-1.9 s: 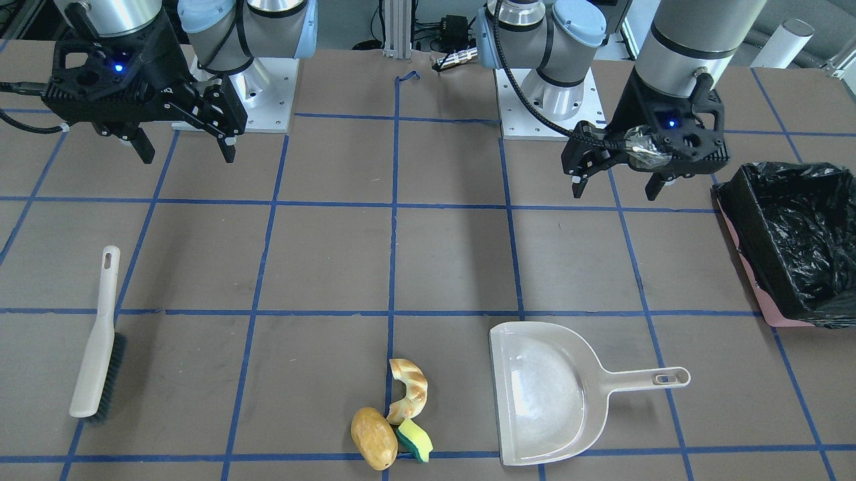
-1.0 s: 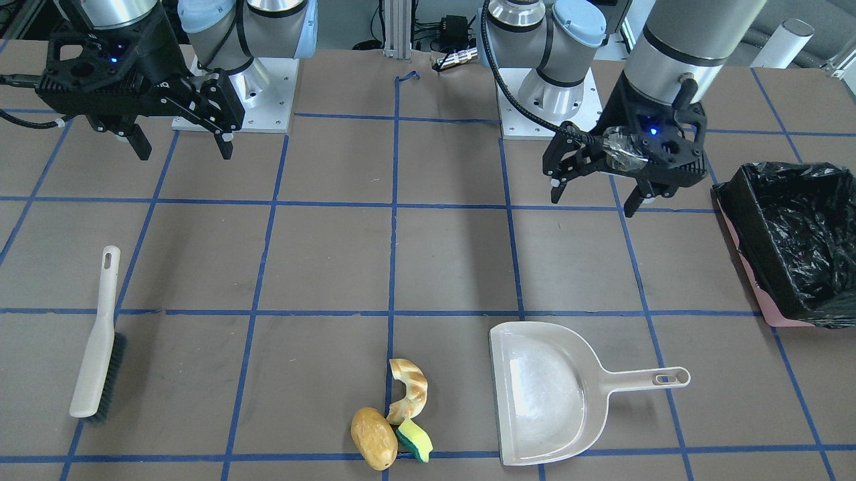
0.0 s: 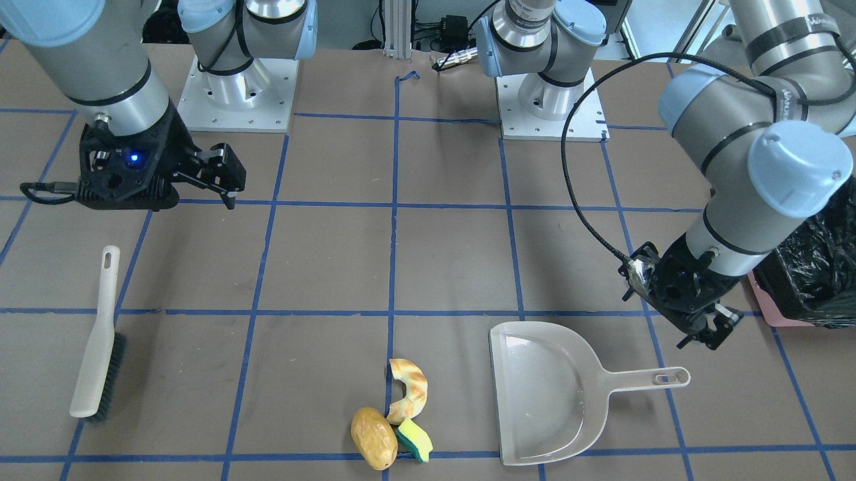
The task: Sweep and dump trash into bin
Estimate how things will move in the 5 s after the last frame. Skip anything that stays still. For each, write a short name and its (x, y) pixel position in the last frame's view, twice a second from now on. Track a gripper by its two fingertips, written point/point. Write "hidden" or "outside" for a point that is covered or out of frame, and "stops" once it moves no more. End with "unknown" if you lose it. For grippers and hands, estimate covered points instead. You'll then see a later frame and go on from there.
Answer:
white hand brush: (99, 343) (99, 343) (99, 343) (99, 343) (99, 343) (99, 343) (97, 344) (94, 344) (113, 352) (185, 376) (257, 413)
robot's left gripper: (675, 350)/(629, 305) (698, 406)/(676, 348) (690, 419)/(671, 361) (669, 405)/(653, 350) (661, 402)/(648, 353) (655, 395)/(647, 363) (652, 390)/(646, 370) (655, 395)/(649, 375) (654, 396)/(647, 376) stops
robot's right gripper: (220, 208)/(152, 210) (153, 223)/(88, 225) (142, 256)/(82, 258) (131, 268)/(78, 270) (132, 268)/(84, 270) (132, 271)/(96, 271) (125, 270)/(102, 270) (118, 269)/(103, 269) (122, 271)/(105, 272) (206, 279)/(189, 279) (259, 327)/(242, 328)

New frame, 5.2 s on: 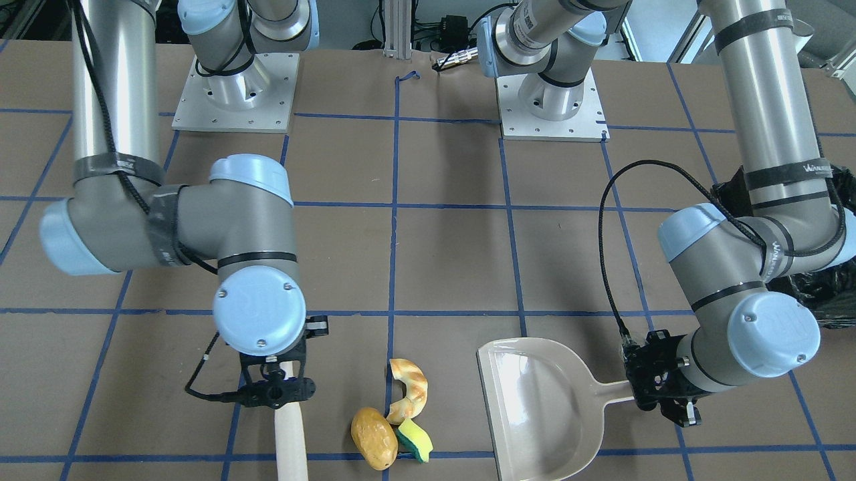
white hand brush: (290, 434) (339, 421) (386, 408) (416, 399) (447, 391) (477, 382) (495, 380) (514, 378) (531, 375) (439, 376) (347, 377)
white dustpan: (555, 406) (554, 406) (552, 406) (552, 406) (552, 406) (552, 406) (552, 406) (552, 406) (553, 406) (571, 398) (590, 389)
yellow-brown potato: (373, 438) (395, 434) (418, 430) (447, 427) (475, 425) (504, 422) (523, 415) (542, 409) (562, 402) (581, 395) (601, 389)
curved croissant: (409, 390) (419, 389) (429, 387) (439, 378) (450, 368) (461, 359) (482, 358) (503, 357) (525, 355) (546, 348) (567, 341)
yellow and green sponge: (415, 440) (431, 438) (447, 437) (475, 444) (502, 451) (529, 457) (533, 455) (538, 452) (543, 450) (558, 437) (572, 423)
robot's left gripper: (647, 397)/(641, 377) (646, 397)/(639, 377) (643, 397)/(637, 377) (643, 398)/(637, 378) (643, 398)/(637, 378) (643, 397)/(637, 378) (641, 396)/(635, 377) (643, 397)/(636, 377) (644, 397)/(637, 377) (642, 399)/(635, 379) (673, 394)/(666, 373)
robot's right gripper: (288, 332)/(272, 333) (349, 327)/(334, 329) (391, 319)/(376, 319) (432, 312)/(418, 311) (469, 304)/(455, 302) (499, 301)/(484, 300) (531, 300)/(516, 298) (559, 298)/(544, 295) (561, 288)/(545, 285) (519, 278)/(503, 274) (399, 276)/(382, 272)

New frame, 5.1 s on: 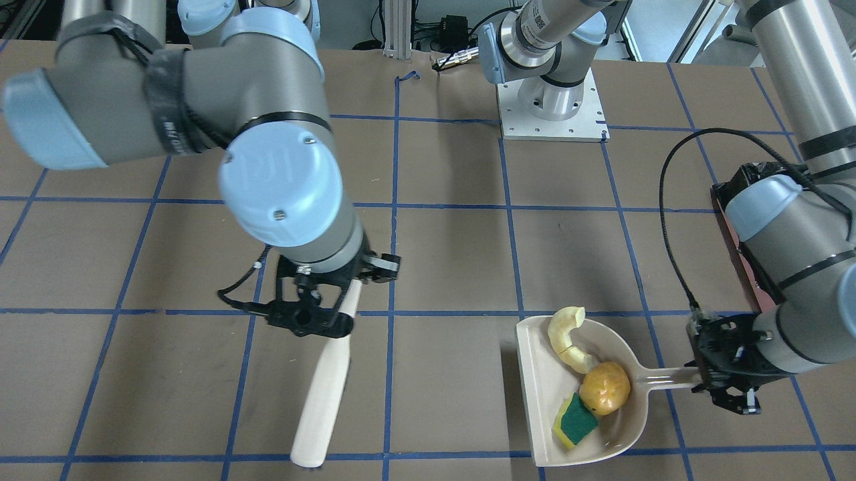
white hand brush: (329, 377) (177, 346) (129, 345) (93, 347) (85, 346) (90, 345) (95, 344) stops
white dustpan: (594, 387) (725, 321) (786, 284) (840, 251) (855, 239) (855, 238) (855, 236) (855, 229) (855, 224) stops
yellow-brown potato: (605, 387) (726, 321) hidden hidden hidden hidden (796, 218) (781, 222) (772, 224) stops
curved croissant: (571, 339) (690, 269) (765, 238) (835, 212) hidden hidden hidden hidden hidden hidden (785, 200)
yellow and green sponge: (575, 421) (701, 352) (772, 314) (836, 279) hidden hidden hidden (849, 219) (851, 216) (854, 211) (855, 206)
robot's left gripper: (688, 390)/(682, 369) (821, 341)/(815, 321) outside outside outside outside outside outside outside outside outside
robot's right gripper: (368, 274)/(350, 271) (208, 255)/(190, 254) (105, 259)/(89, 258) (101, 271)/(86, 271) (107, 269)/(92, 270) (113, 269)/(98, 269) (117, 269)/(102, 269) (120, 270)/(104, 270) (127, 270)/(95, 271) (128, 270)/(85, 270) (112, 255)/(58, 254)

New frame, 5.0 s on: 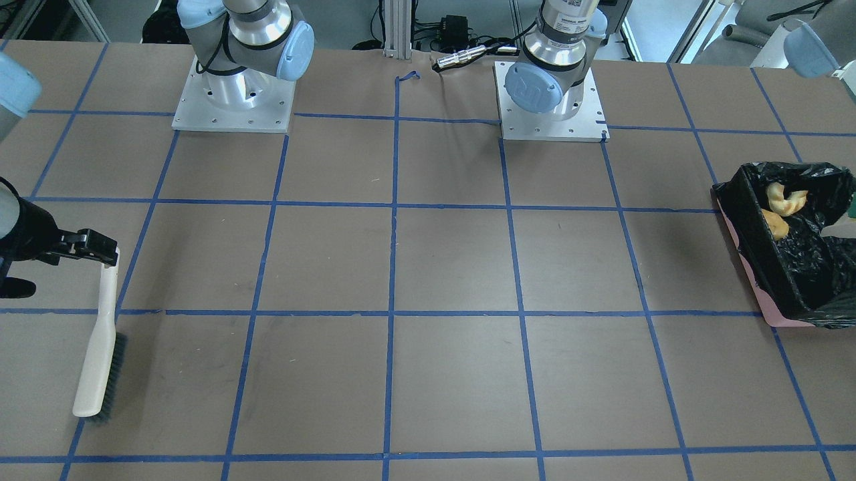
white dustpan: (855, 220) (855, 220) (855, 220) (855, 220) (855, 209) (825, 200) (767, 227) (686, 289) (631, 344) (596, 392) (574, 404)
yellow and green sponge: (855, 206) hidden hidden (804, 224) (801, 226) hidden hidden hidden hidden hidden hidden
robot's left gripper: outside outside outside outside outside outside outside (786, 298)/(777, 280) (743, 377)/(735, 356) (692, 415)/(687, 393) (668, 412)/(662, 391)
robot's right gripper: (114, 259)/(61, 258) (67, 195)/outside (82, 170)/(6, 161) (221, 153)/(147, 141) (232, 129)/(154, 126) (233, 174)/(157, 174) (231, 169)/(154, 169) (236, 171)/(161, 171) (244, 179)/(172, 178) (242, 178)/(170, 177) (238, 181)/(163, 180)

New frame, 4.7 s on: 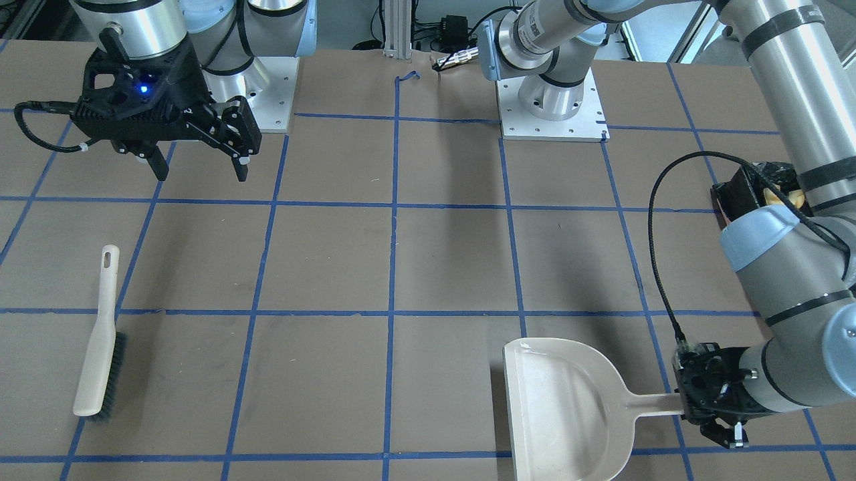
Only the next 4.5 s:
white dustpan: (583, 410) (569, 400) (555, 390) stops
robot's left gripper: (683, 415)/(678, 393) (660, 411)/(654, 389) (649, 394)/(645, 374) (643, 393)/(640, 373) (654, 411)/(639, 361) (626, 396)/(595, 337) (625, 312)/(576, 261) (644, 198)/(577, 170) (642, 159)/(574, 148) (643, 166)/(576, 157)

